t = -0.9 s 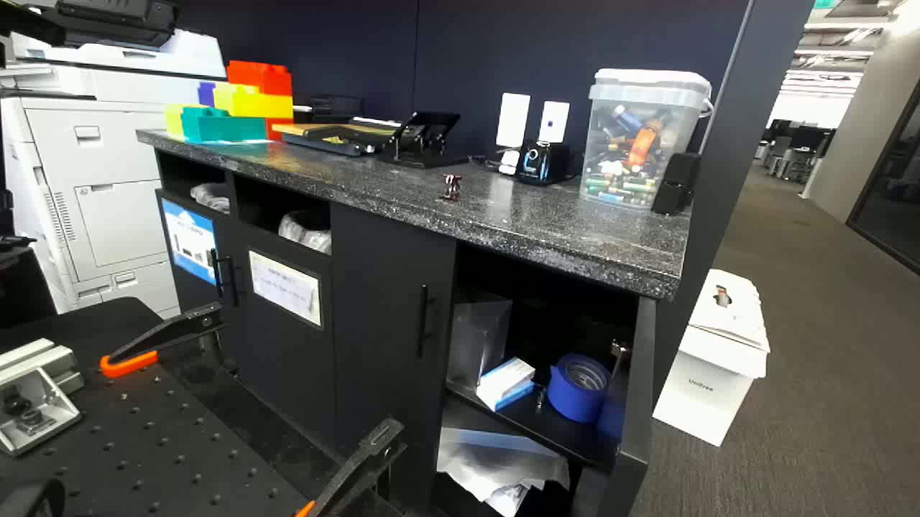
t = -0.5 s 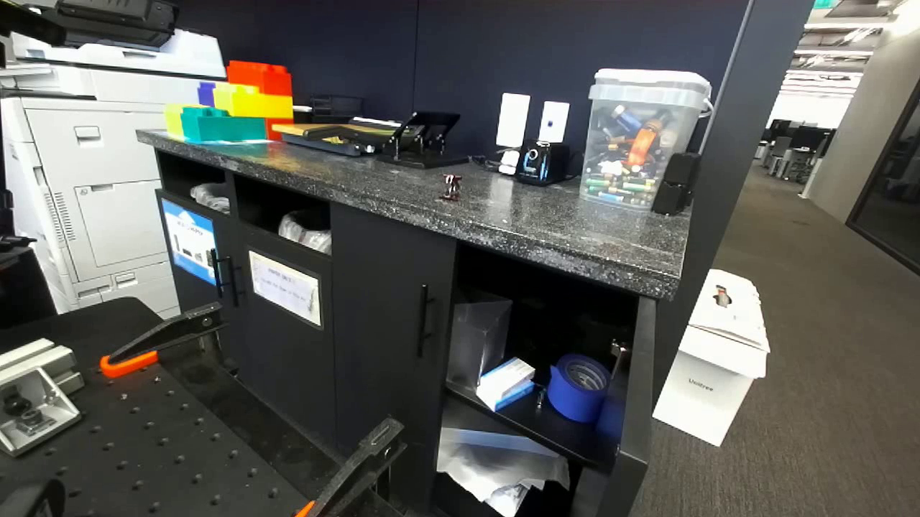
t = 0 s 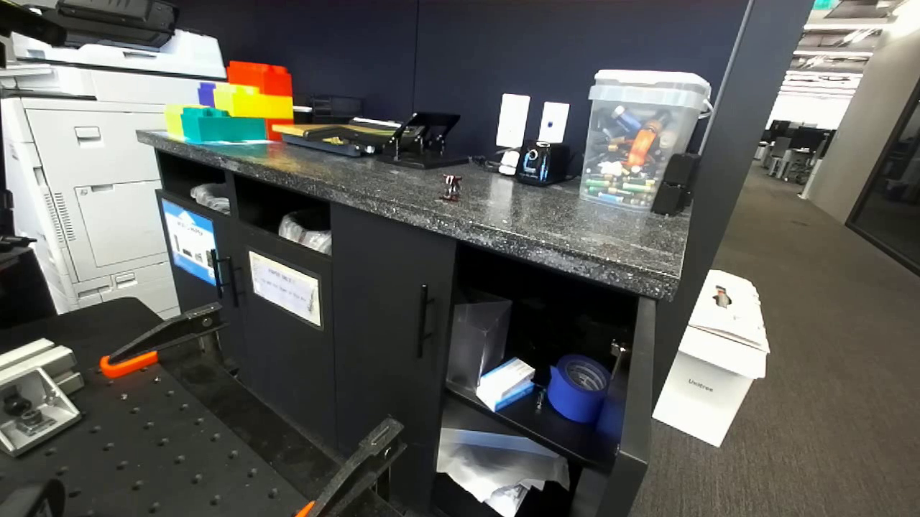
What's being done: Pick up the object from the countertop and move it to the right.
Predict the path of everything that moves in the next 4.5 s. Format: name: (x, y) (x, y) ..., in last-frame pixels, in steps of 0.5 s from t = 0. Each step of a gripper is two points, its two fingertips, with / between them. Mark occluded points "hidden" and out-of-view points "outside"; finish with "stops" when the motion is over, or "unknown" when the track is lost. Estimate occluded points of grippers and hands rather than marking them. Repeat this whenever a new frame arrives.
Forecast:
small dark red staple remover: (451, 187) (451, 187) (451, 187) (451, 187) (451, 187) (450, 187) (459, 187) (507, 172) (545, 188) (583, 207)
black robot gripper: outside (352, 11)/(408, 7) (415, 79)/(461, 86) (428, 149)/(474, 156) (438, 177)/(468, 190) (434, 181)/(452, 192) (451, 180)/(460, 192) (501, 165)/(512, 175) (524, 172)/(540, 184) (545, 180)/(566, 196)

